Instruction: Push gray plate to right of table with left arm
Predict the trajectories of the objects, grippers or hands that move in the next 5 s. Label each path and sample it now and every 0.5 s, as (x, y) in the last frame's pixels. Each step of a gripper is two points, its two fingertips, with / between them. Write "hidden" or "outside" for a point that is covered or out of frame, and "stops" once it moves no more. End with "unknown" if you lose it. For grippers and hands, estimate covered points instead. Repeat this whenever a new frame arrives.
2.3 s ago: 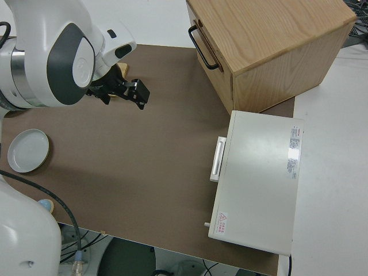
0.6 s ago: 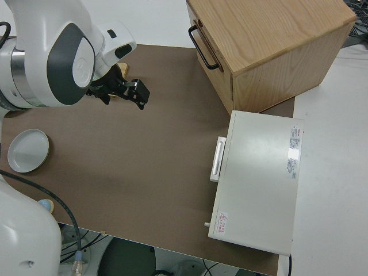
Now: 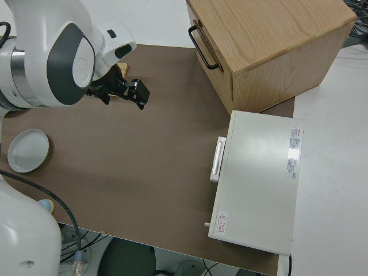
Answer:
gray plate: (28, 151) (28, 151) (28, 151) (28, 151) (29, 150) (33, 150) (36, 149) (42, 149) (51, 150) (64, 153) (79, 158)
left gripper: outside outside outside (17, 150)/(15, 153) (17, 151)/(16, 154) (20, 151)/(18, 154) (22, 152)/(21, 154) (27, 152)/(26, 155) (36, 154)/(34, 157) (49, 158)/(47, 161) (63, 163)/(61, 166)

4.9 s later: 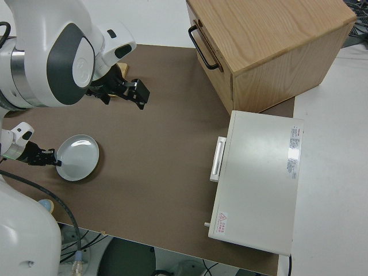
gray plate: (78, 158) (81, 159) (82, 159) (82, 159) (82, 159) (85, 158) (88, 159) (89, 159) (91, 160) (93, 161) (95, 161)
left gripper: (62, 163)/(60, 166) (65, 164)/(64, 167) (66, 164)/(64, 167) (66, 164)/(64, 167) (66, 163)/(64, 166) (69, 164)/(67, 167) (71, 164)/(70, 167) (73, 165)/(71, 167) (74, 165)/(73, 168) (77, 166)/(76, 169) (78, 166)/(77, 169)

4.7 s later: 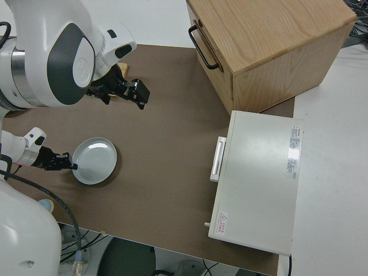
gray plate: (94, 161) (95, 161) (96, 161) (97, 162) (100, 162) (103, 163) (108, 165) (113, 166) (114, 167) (116, 168) (118, 168)
left gripper: (78, 166)/(76, 169) (78, 166)/(77, 169) (79, 167)/(78, 169) (80, 167)/(78, 170) (83, 167)/(81, 170) (86, 167)/(84, 170) (90, 168)/(89, 171) (95, 170)/(94, 173) (100, 170)/(99, 173) (105, 170)/(103, 173) (101, 166)/(98, 168)

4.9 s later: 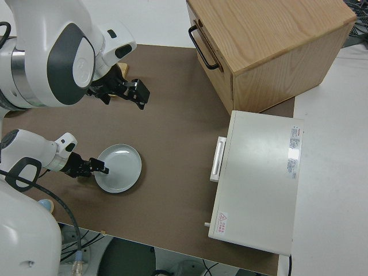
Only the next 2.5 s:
left gripper: (109, 170)/(107, 173) (81, 154)/(73, 156) (53, 138)/(39, 139) (31, 125)/(12, 125) outside outside

